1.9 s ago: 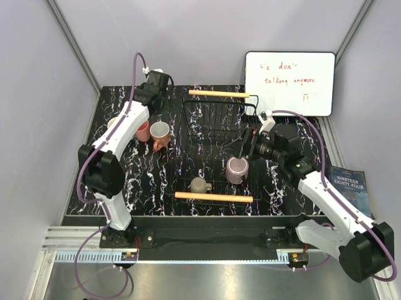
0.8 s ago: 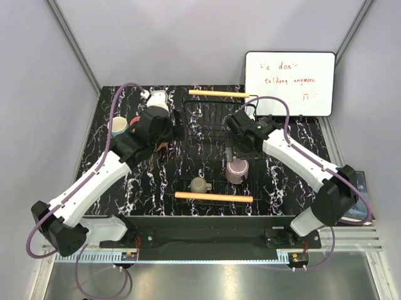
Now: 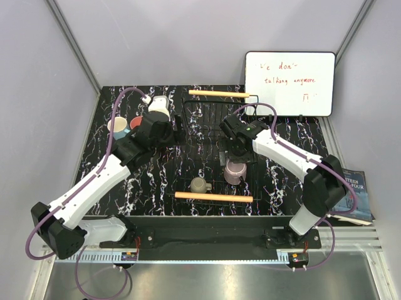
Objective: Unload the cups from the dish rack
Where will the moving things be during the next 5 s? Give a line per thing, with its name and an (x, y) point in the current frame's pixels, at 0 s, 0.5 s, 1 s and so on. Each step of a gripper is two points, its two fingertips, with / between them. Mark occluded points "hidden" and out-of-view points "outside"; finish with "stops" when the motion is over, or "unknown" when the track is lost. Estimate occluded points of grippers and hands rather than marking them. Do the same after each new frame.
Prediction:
mauve mug: (235, 171) (235, 171) (234, 172) (230, 162) (223, 143) (219, 134) (218, 129) (219, 129) (218, 133) (220, 134) (217, 141)
robot's left gripper: (165, 133)/(185, 132) (167, 136)/(187, 135) (168, 137)/(188, 136) (168, 137)/(188, 136) (172, 132)/(190, 131) (177, 128)/(193, 128) (188, 127)/(200, 128) (201, 126)/(210, 127) (219, 133)/(222, 135) (227, 137)/(227, 137) (219, 146)/(221, 147)
robot's right gripper: (225, 166)/(246, 164) (225, 168)/(246, 165) (227, 168)/(245, 165) (223, 153)/(242, 152) (217, 134)/(234, 136) (220, 128)/(229, 134) (226, 121)/(226, 128) (226, 124)/(225, 129) (226, 126)/(224, 132) (227, 125)/(224, 131) (225, 136)/(224, 138)

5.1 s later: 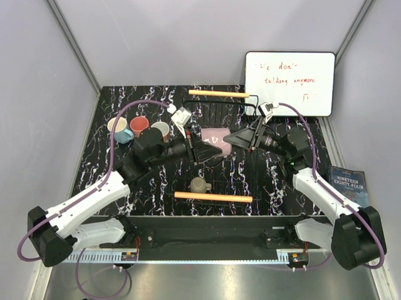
mauve mug: (216, 142) (200, 137) (179, 128) (151, 141) (122, 160) (120, 166) stops
robot's left gripper: (218, 146)/(220, 148) (203, 136)/(203, 136) (190, 127)/(191, 127) (128, 147)/(129, 146) (128, 151)/(129, 150) (126, 157)/(127, 156) (128, 159)/(128, 158) (123, 161)/(131, 156) (119, 143)/(134, 133) (139, 139)/(156, 131) (141, 145)/(158, 138)
robot's right gripper: (225, 137)/(224, 139) (227, 136)/(228, 139) (227, 140)/(231, 143) (228, 142)/(234, 146) (228, 142)/(234, 146) (228, 145)/(235, 148) (228, 145)/(235, 148) (228, 146)/(235, 150) (223, 142)/(233, 145) (208, 161)/(226, 156) (210, 173)/(227, 167)

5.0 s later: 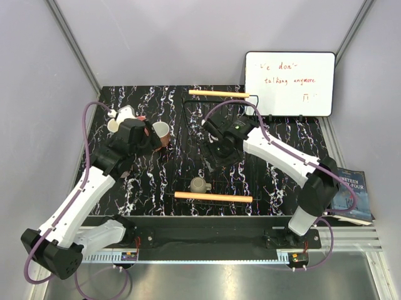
small grey-beige cup: (199, 186) (199, 186) (199, 186) (200, 186) (200, 186) (203, 168) hidden (217, 134) (211, 124) (210, 129) (208, 131)
robot's left gripper: (142, 145)/(158, 138) (144, 147)/(161, 140) (144, 147)/(161, 140) (145, 147)/(162, 140) (145, 147)/(162, 140) (145, 142)/(163, 135) (146, 132)/(164, 125) (157, 130)/(174, 125) (173, 126)/(185, 125) (192, 127)/(199, 129) (203, 131)/(209, 134)
robot's right gripper: (210, 173)/(227, 167) (195, 180)/(210, 173) (189, 182)/(204, 175) (193, 187)/(207, 181) (195, 187)/(206, 182) (197, 177)/(209, 172) (206, 147)/(220, 144) (208, 132)/(219, 133) (214, 123)/(215, 127) (215, 127)/(214, 129) (212, 129)/(211, 131)

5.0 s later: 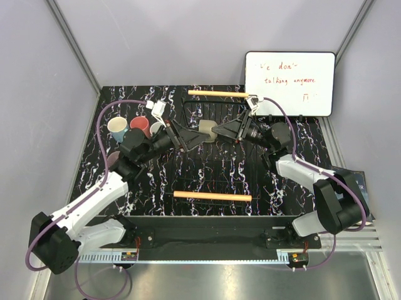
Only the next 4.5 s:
small grey-beige cup: (208, 131) (206, 134) (198, 136) (186, 131) hidden (145, 162) (147, 165) stops
robot's left gripper: (205, 132)/(210, 135) (211, 136)/(212, 136) (206, 140)/(207, 140) (186, 128)/(187, 128) (149, 152)/(150, 151) (153, 159)/(154, 159) (154, 164)/(155, 163) (151, 164)/(157, 162) (144, 151)/(158, 145) (137, 139)/(161, 133)
robot's right gripper: (212, 129)/(210, 131) (211, 131)/(209, 133) (210, 134)/(210, 135) (215, 133)/(218, 134) (218, 139)/(224, 141) (218, 143)/(224, 144) (218, 144)/(224, 146) (217, 144)/(223, 146) (217, 144)/(223, 145) (221, 142)/(231, 142)

